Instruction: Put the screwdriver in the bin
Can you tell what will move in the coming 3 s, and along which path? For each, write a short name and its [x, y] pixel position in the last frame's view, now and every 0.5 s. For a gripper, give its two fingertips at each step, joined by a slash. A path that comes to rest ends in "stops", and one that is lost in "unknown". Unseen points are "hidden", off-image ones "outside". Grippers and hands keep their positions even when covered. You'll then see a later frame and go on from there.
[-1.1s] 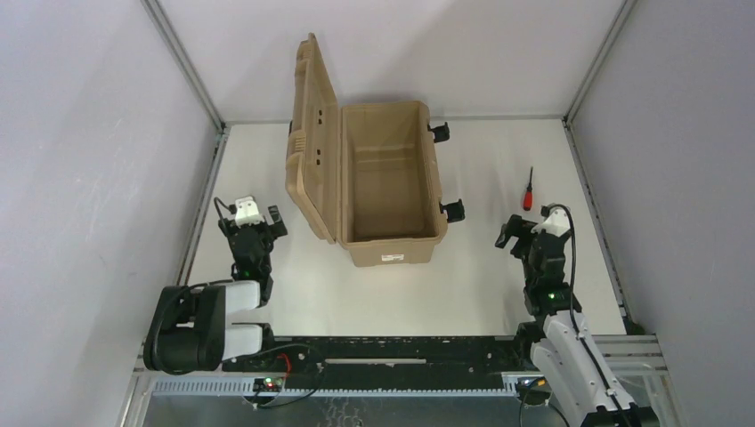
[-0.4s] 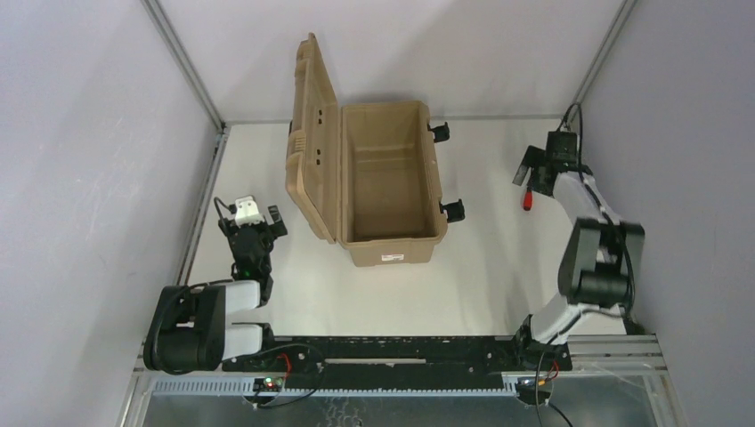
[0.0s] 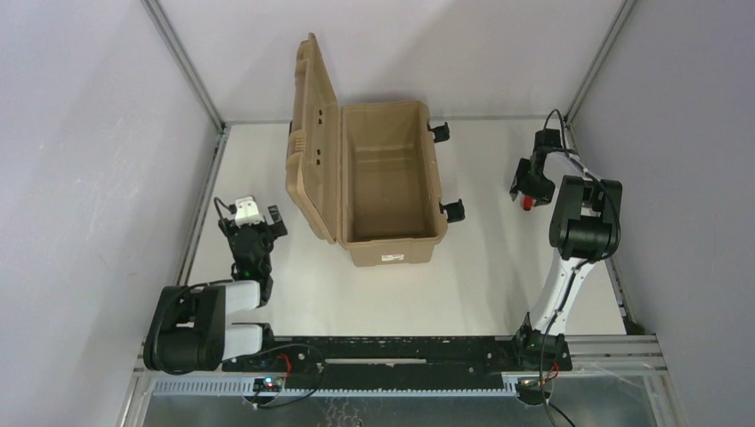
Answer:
red-handled screwdriver: [528, 190] [532, 177] [493, 125] [389, 133] [377, 181] [377, 190] [377, 190]
right gripper: [513, 198]/[537, 204] [524, 186]/[535, 189] [487, 141]/[496, 143] [386, 148]/[396, 148] [372, 186]/[385, 186] [385, 168]/[406, 167] [467, 126]/[488, 129]

